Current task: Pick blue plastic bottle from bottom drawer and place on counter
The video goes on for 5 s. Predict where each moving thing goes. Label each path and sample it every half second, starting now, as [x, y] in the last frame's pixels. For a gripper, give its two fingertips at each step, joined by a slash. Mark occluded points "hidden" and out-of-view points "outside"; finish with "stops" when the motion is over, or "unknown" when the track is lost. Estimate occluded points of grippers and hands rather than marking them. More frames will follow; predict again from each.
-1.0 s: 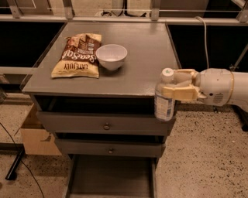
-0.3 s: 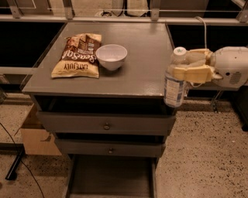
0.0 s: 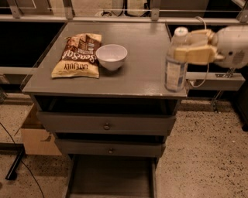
clear plastic bottle with blue label: [177, 61] [176, 43] [169, 44] [158, 47] [153, 44] [149, 47] [143, 53] [142, 55] [141, 55] stops
robot gripper: [175, 54]/[178, 41] [173, 33]/[176, 21] [168, 34]/[171, 22] [158, 36]/[160, 26] [154, 34]/[157, 25] [150, 36]/[152, 27] [144, 41]/[146, 33] [143, 43]/[144, 34] [142, 43]/[143, 35] stops

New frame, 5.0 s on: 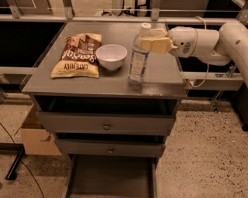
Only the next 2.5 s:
clear plastic bottle with blue label: [139, 55] [138, 59] [135, 62] [134, 63] [134, 63] [131, 62]
robot gripper: [141, 44]/[143, 35] [139, 46]/[140, 38] [135, 50]/[137, 41] [135, 51]/[136, 42] [135, 51]/[136, 42] [140, 58]/[137, 39]

